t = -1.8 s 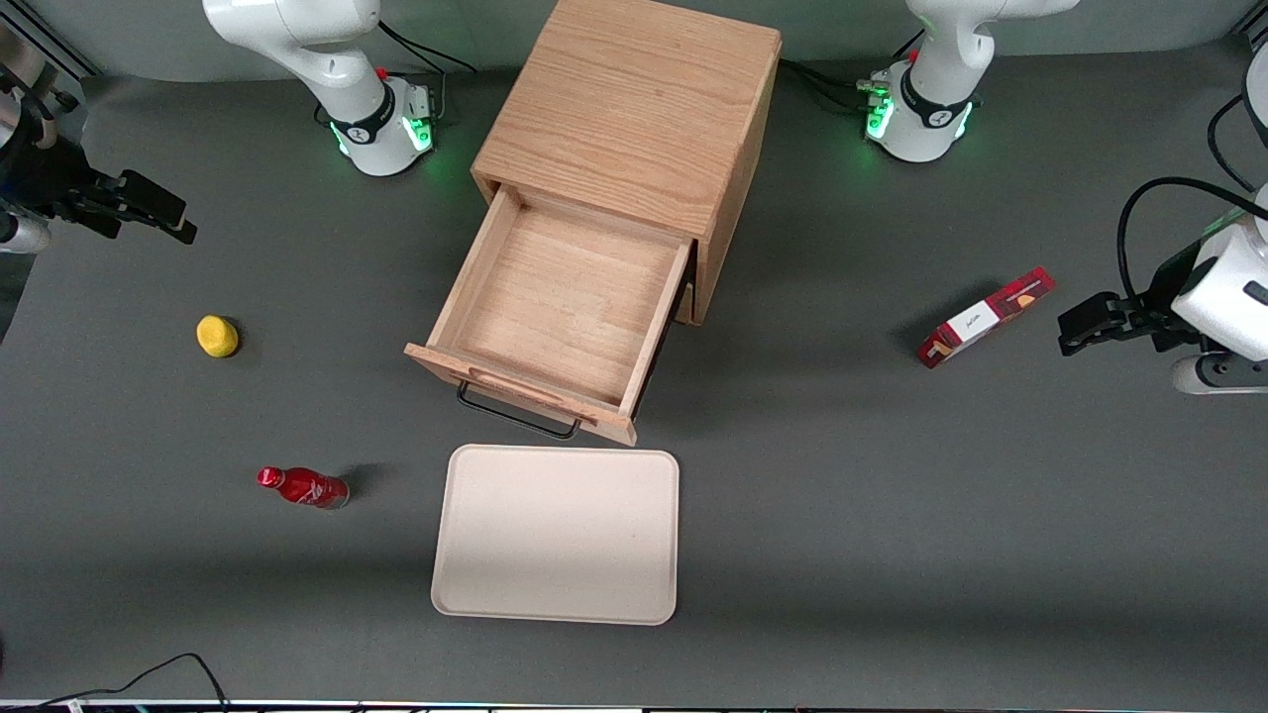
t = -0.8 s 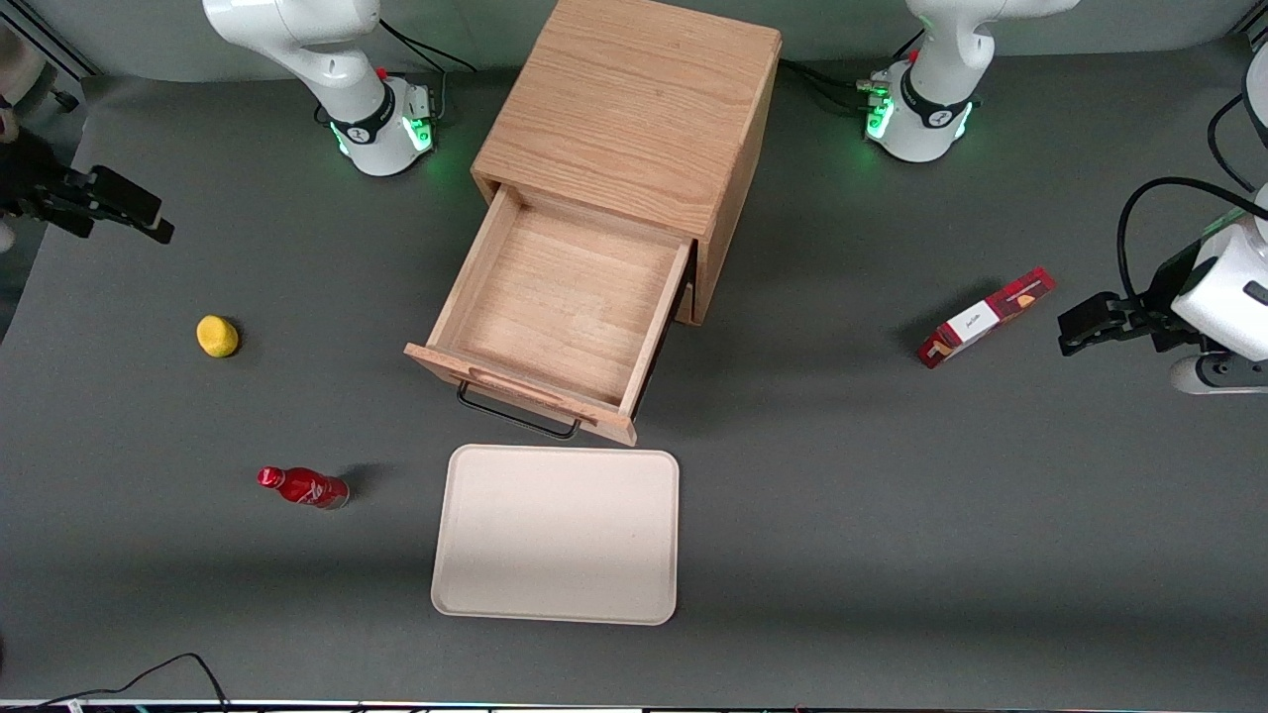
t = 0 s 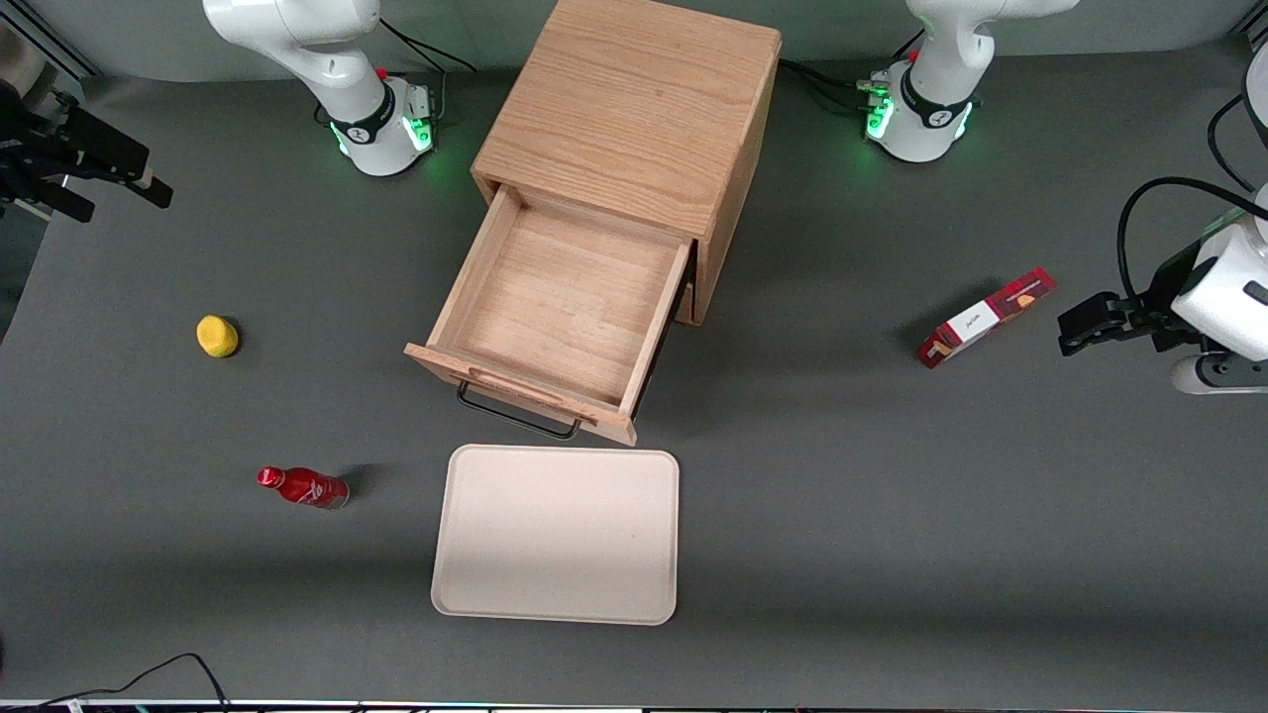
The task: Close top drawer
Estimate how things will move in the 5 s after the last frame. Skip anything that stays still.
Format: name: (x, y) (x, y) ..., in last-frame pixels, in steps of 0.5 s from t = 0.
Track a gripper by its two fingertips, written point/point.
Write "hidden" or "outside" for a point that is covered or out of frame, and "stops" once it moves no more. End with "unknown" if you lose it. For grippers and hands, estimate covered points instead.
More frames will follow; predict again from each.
gripper: (97, 217)/(169, 203) (165, 308)/(233, 250) (300, 424)/(348, 359) (387, 457)/(423, 392) (445, 453)/(471, 395) (462, 448)/(489, 394) (478, 443)/(505, 389) (456, 455)/(486, 403) (463, 453)/(493, 400) (474, 453)/(504, 400) (491, 445)/(519, 391)

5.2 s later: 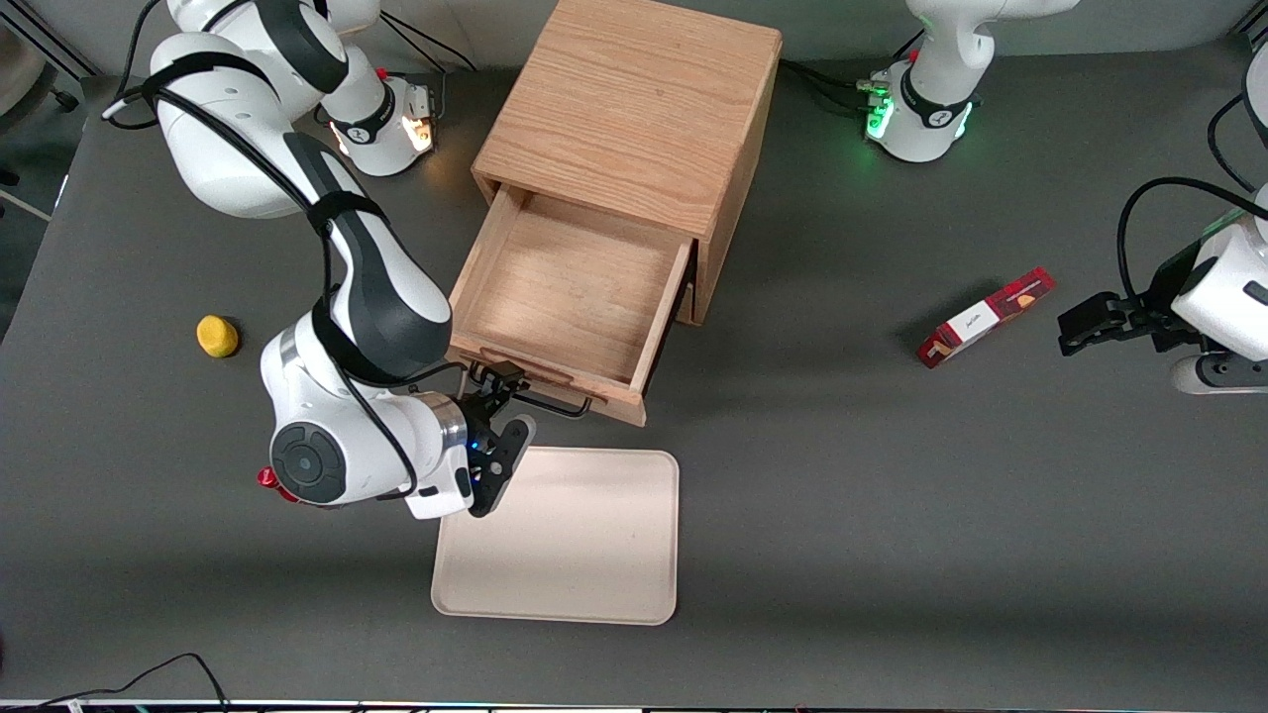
wooden top drawer: (571, 297) (583, 266) (592, 242) (602, 218) (613, 190) (622, 166) stops
gripper: (496, 440)/(524, 385) (513, 405)/(536, 349) (524, 377)/(547, 321) (538, 356)/(558, 299) (558, 332)/(576, 274) (571, 311)/(587, 254) (578, 298)/(594, 240) (579, 298)/(596, 240) (583, 283)/(602, 220) (543, 277)/(569, 208) (255, 233)/(330, 179)

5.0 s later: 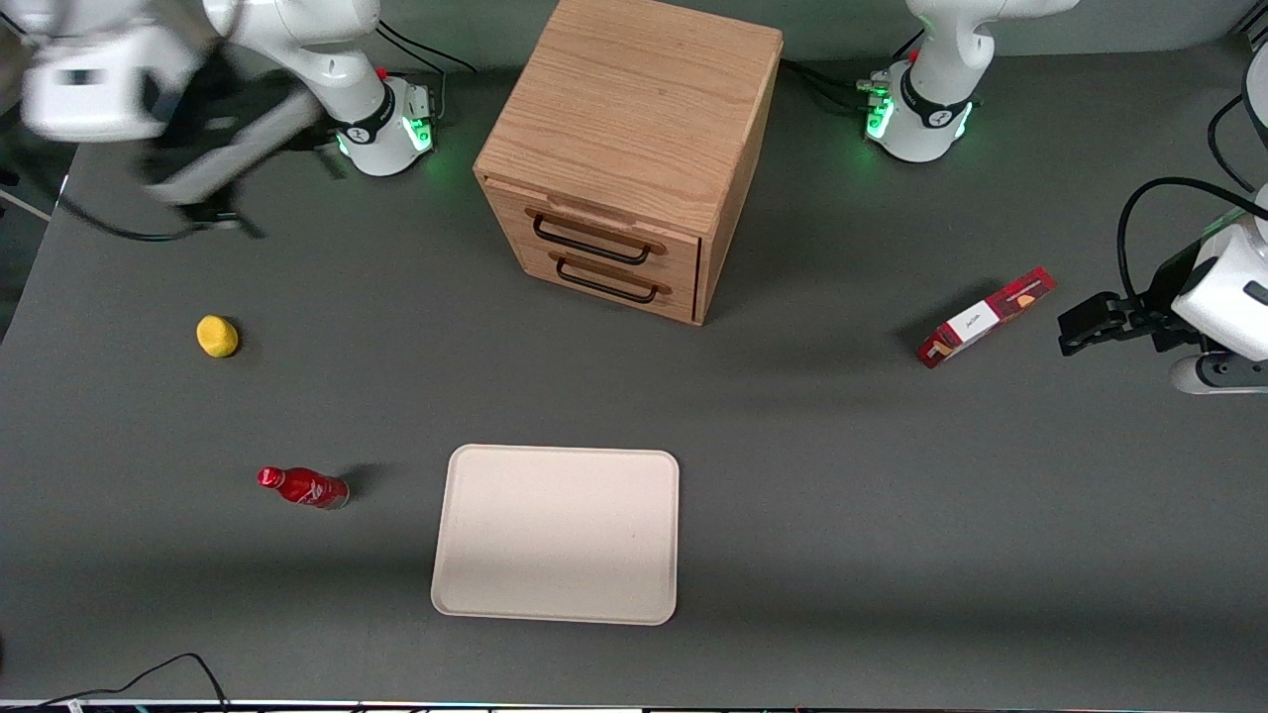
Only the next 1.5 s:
gripper: (255, 233)/(330, 179) (92, 257)/(173, 224) (78, 283)/(161, 258) (83, 274)/(165, 264)

